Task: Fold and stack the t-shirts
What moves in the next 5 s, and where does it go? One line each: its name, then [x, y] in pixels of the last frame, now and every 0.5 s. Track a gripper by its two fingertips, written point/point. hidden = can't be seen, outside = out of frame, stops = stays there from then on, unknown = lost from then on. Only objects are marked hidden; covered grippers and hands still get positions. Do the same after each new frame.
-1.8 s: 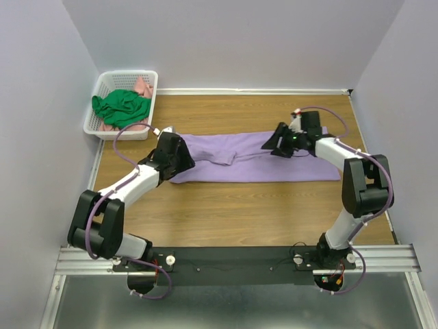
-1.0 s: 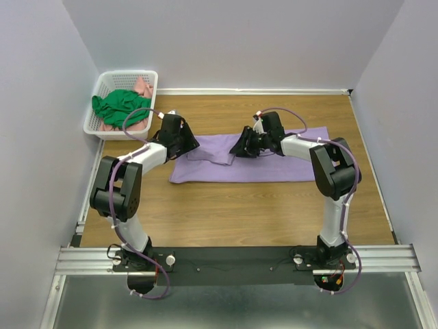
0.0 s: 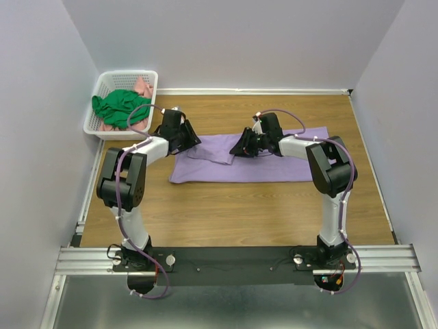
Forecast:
purple t-shirt: [255, 157] [255, 157] [255, 157] [255, 157] [255, 157] [255, 157] [258, 156] [259, 156] [261, 161] [263, 168] [254, 177]
robot's left gripper: [193, 145]/[200, 141] [194, 146]/[198, 144] [195, 138]/[195, 138] [193, 140]/[193, 140] [185, 136]/[191, 134] [192, 132]/[194, 131] [194, 141]/[195, 141] [185, 130]/[192, 128] [203, 162]/[210, 161] [206, 144]/[213, 142] [204, 124]/[211, 123]
robot's right gripper: [230, 152]/[233, 154] [231, 152]/[232, 153] [234, 156]/[234, 156] [236, 155]/[236, 155] [237, 150]/[241, 153] [229, 141]/[233, 143] [231, 154]/[234, 156] [252, 147]/[265, 149] [276, 170]/[292, 171] [267, 187]/[282, 188] [213, 212]/[228, 209]

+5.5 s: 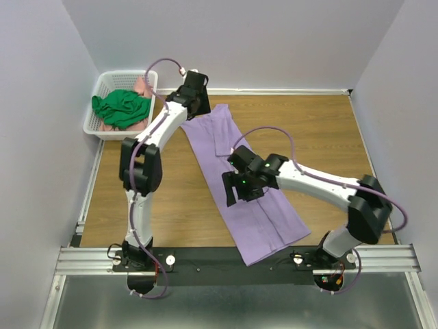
purple t-shirt: [243, 186] [243, 188] [243, 188] [227, 172] [219, 165] stops
robot's left gripper: [194, 113]/[205, 111] [215, 143]/[226, 140] [217, 142]/[227, 139] [210, 121]/[220, 118] [198, 105]/[212, 101] [177, 112]/[193, 107] [178, 170]/[195, 166] [184, 185]/[200, 181] [187, 196]/[203, 193] [190, 210]/[206, 207] [191, 222]/[206, 218]
robot's right gripper: [228, 204]/[245, 200] [254, 217]/[273, 212] [252, 221]/[270, 216] [225, 205]/[242, 201] [234, 201]/[246, 198] [239, 212]/[245, 211] [238, 217]/[241, 216] [238, 217]/[238, 217] [235, 218]/[235, 218] [234, 223]/[235, 222] [250, 209]/[264, 208]

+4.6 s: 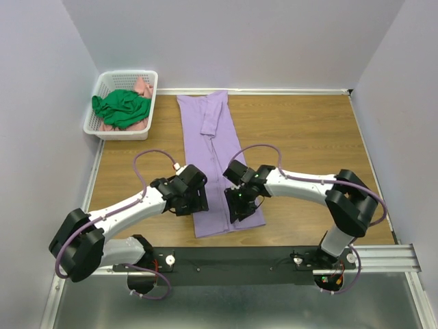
purple t-shirt: [217, 165] [217, 165] [217, 165] [217, 165] [217, 165] [217, 165] [217, 164] [216, 158] [215, 146] stops
robot's left gripper: [191, 213]/[207, 209] [191, 226]/[207, 222] [192, 232]/[206, 229] [193, 234]/[207, 231] [192, 236]/[204, 233] [196, 235]/[204, 232] [204, 236]/[204, 236] [201, 205]/[201, 205] [191, 169]/[191, 169] [191, 163]/[191, 163] [189, 160]/[189, 160]
robot's right gripper: [231, 221]/[238, 220] [258, 215]/[272, 214] [260, 219]/[271, 219] [263, 221]/[263, 221] [263, 222]/[263, 222] [262, 222]/[262, 222] [263, 225]/[263, 225] [259, 192]/[259, 192] [249, 153]/[249, 153] [247, 146]/[247, 146] [245, 146]/[245, 146]

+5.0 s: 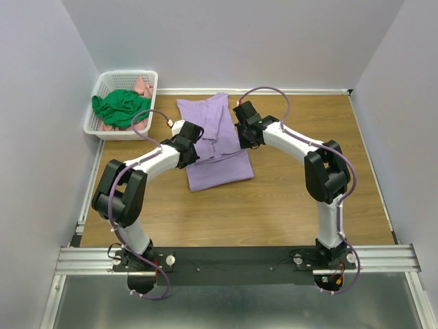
purple t-shirt: [214, 143] [214, 143] [214, 143] [214, 143] [214, 143] [216, 143] [216, 146] [216, 150] stops
robot's left gripper: [189, 160]/[189, 160] [190, 159]/[190, 159] [190, 158]/[190, 158] [183, 153]/[195, 149] [210, 175]/[212, 175] [215, 180]/[217, 180] [217, 182]/[219, 182] [214, 189]/[215, 189] [206, 193]/[214, 192] [201, 202]/[201, 202] [201, 206]/[201, 206]
robot's right gripper: [245, 146]/[245, 146] [248, 149]/[248, 149] [249, 149]/[249, 149] [241, 144]/[248, 143] [229, 151]/[229, 151] [226, 161]/[227, 160] [219, 140]/[219, 140] [221, 144]/[223, 143] [222, 160]/[222, 160] [237, 187]/[237, 187] [249, 192]/[249, 192]

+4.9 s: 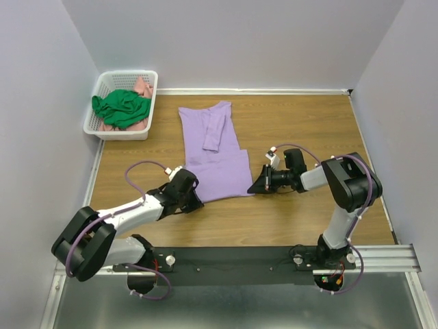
purple t-shirt: [216, 152] [217, 154] [216, 154] [216, 154] [216, 154] [216, 154] [216, 154] [229, 155] [248, 167] stops
robot's left gripper: [203, 204]/[203, 204] [199, 197]/[199, 197] [189, 201]/[191, 200] [187, 156]/[189, 155] [182, 158]/[183, 157] [190, 129]/[201, 125] [202, 141]/[210, 140] [219, 145]/[226, 144] [237, 153]/[249, 150] [207, 162]/[220, 160] [197, 187]/[210, 184]
robot's right gripper: [248, 191]/[248, 191] [250, 190]/[250, 190] [251, 188]/[251, 188] [239, 144]/[239, 144] [238, 152]/[238, 153] [242, 143]/[252, 147] [251, 172]/[265, 176] [256, 175]/[270, 178] [263, 179]/[279, 183] [268, 187]/[275, 189] [271, 177]/[274, 177]

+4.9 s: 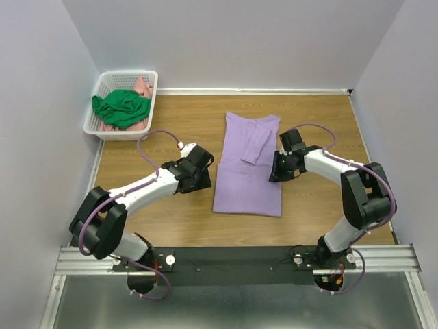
purple t-shirt: [249, 165] [250, 164] [250, 163] [250, 163] [250, 163] [250, 163] [250, 163] [248, 164] [245, 166] [242, 171] [241, 169]
robot's left gripper: [195, 187]/[208, 184] [205, 197]/[218, 194] [211, 205]/[224, 204] [211, 206]/[222, 206] [216, 207]/[220, 207] [220, 207]/[220, 207] [220, 207]/[220, 207] [220, 207]/[220, 207] [212, 227]/[212, 227] [208, 211]/[208, 211] [203, 169]/[203, 169]
robot's right gripper: [271, 179]/[274, 180] [271, 175]/[279, 176] [277, 193]/[294, 197] [279, 198]/[294, 203] [278, 201]/[292, 205] [273, 206]/[286, 210] [275, 208]/[286, 210] [275, 210]/[276, 210] [277, 224]/[277, 224] [276, 201]/[276, 201] [270, 159]/[270, 159]

